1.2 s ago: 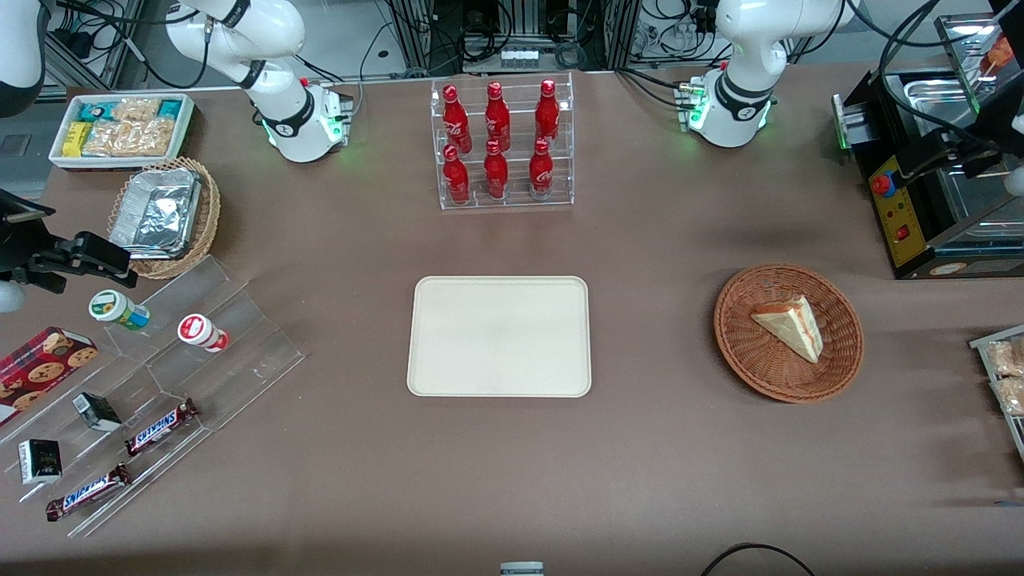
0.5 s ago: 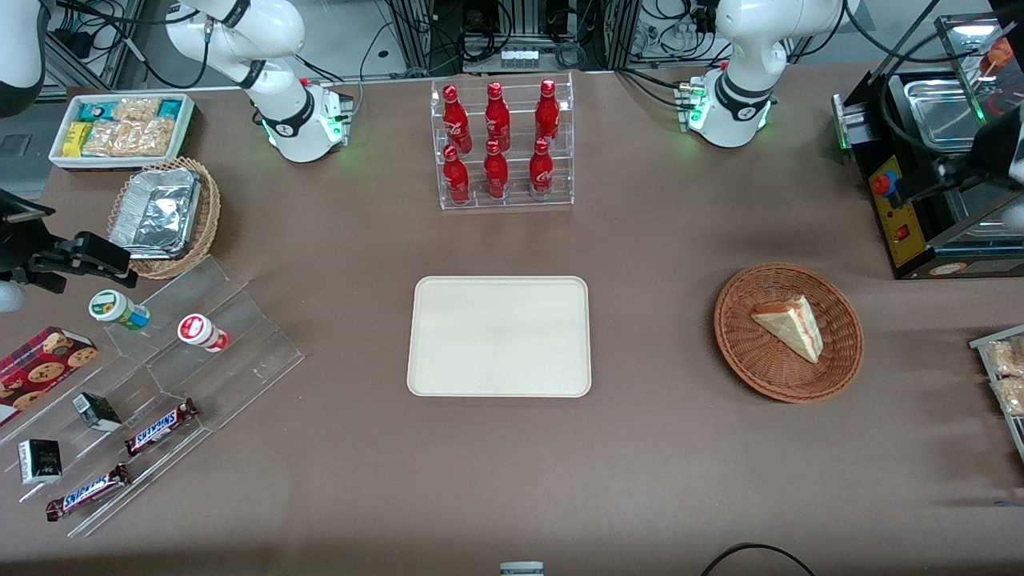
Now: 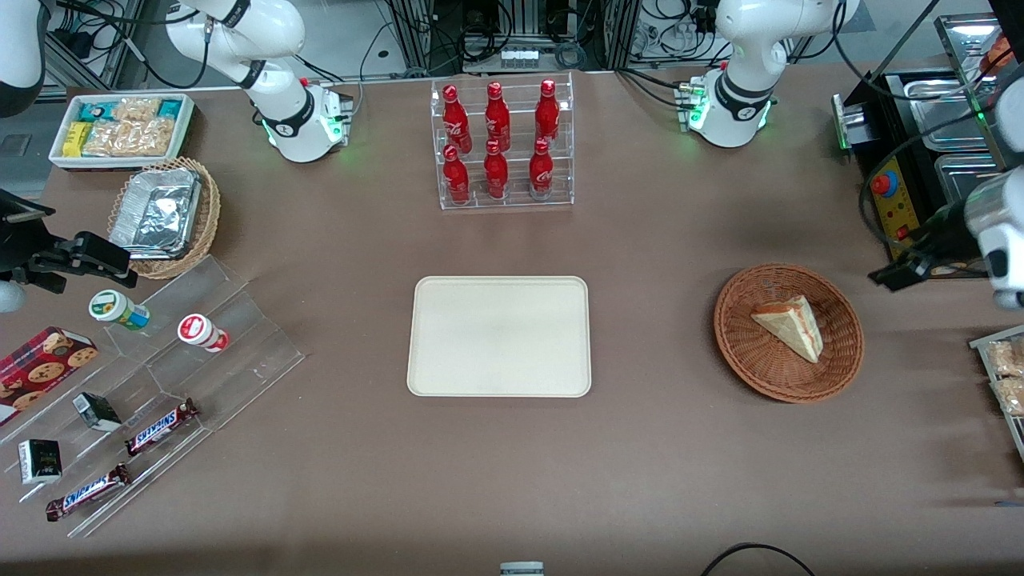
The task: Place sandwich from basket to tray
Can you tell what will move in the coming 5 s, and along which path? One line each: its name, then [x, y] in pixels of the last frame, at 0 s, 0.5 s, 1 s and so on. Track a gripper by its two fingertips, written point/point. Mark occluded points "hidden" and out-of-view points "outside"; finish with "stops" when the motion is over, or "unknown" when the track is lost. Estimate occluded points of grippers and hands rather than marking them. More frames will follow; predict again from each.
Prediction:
triangular sandwich: [790, 326] [790, 326] [790, 326] [790, 326] [791, 327] [793, 327] [755, 312] [659, 314] [562, 320] [548, 330] [547, 331]
gripper: [874, 279]/[907, 240] [826, 324]/[847, 283] [795, 337]/[812, 298] [790, 331]/[810, 294] [782, 327]/[801, 294] [792, 317]/[799, 305] [757, 295]/[763, 290] [650, 275]/[657, 272] [560, 286]/[567, 284] [545, 303]/[551, 301] [541, 313]/[556, 310]

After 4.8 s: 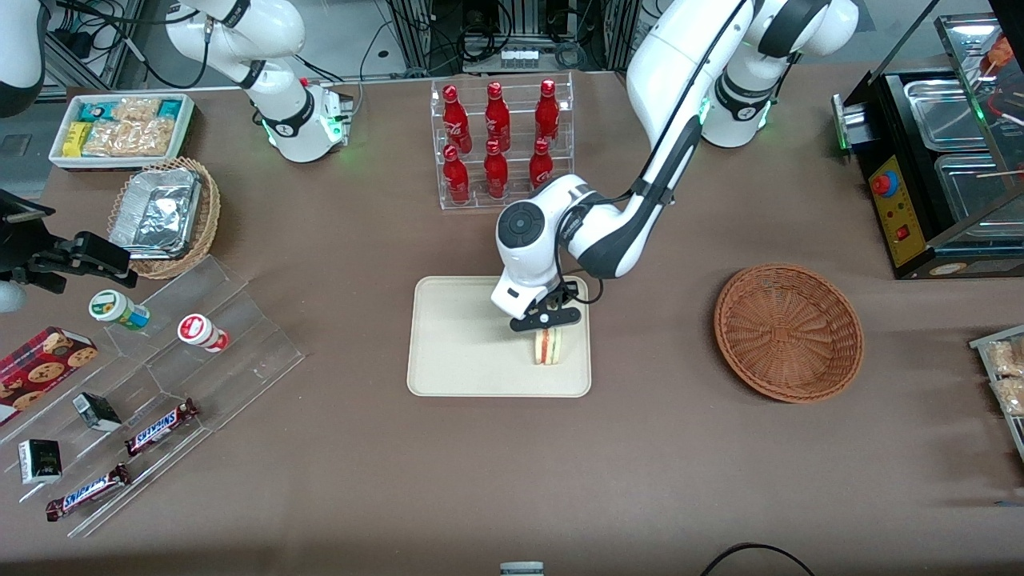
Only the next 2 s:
gripper: [545, 311]/[552, 310] [532, 316]/[565, 310] [576, 287]/[625, 266] [688, 268]/[742, 241] [796, 231]/[856, 213]

